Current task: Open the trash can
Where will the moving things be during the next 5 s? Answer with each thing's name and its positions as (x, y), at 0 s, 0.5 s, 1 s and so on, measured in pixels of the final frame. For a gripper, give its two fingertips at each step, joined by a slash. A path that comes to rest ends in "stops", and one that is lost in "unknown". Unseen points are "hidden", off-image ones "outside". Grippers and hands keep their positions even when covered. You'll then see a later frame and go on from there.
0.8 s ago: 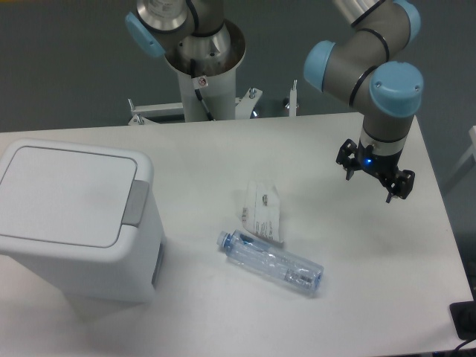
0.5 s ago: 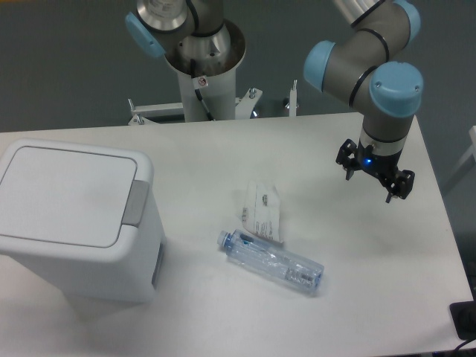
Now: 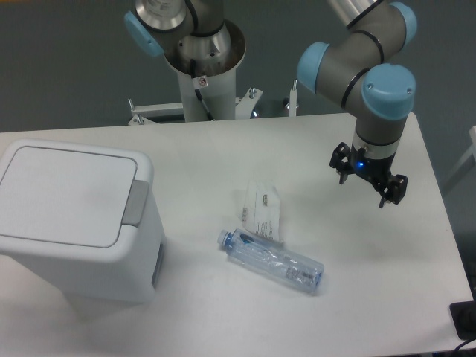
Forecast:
white trash can lid: (65, 196) (65, 196) (65, 196) (65, 196) (65, 196) (65, 196) (65, 195) (50, 185) (10, 159) (9, 168) (9, 168)
gripper: (383, 203)/(346, 182) (361, 217)/(318, 204) (326, 239)/(280, 228) (287, 251)/(235, 240) (227, 233)/(170, 214) (196, 223)/(142, 202) (191, 227)/(139, 207) (188, 228)/(136, 207) (189, 233)/(138, 213) (198, 234)/(143, 213) (335, 250)/(283, 238)

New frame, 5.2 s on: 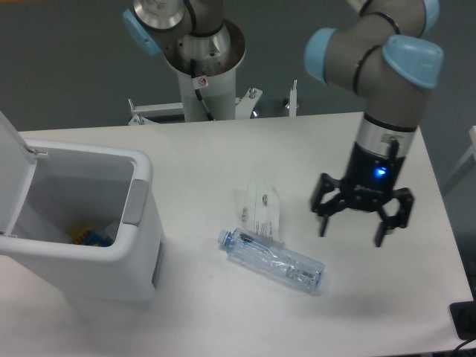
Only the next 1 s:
gripper: (380, 241)/(329, 232) (400, 218)/(355, 204) (398, 204)/(360, 180)

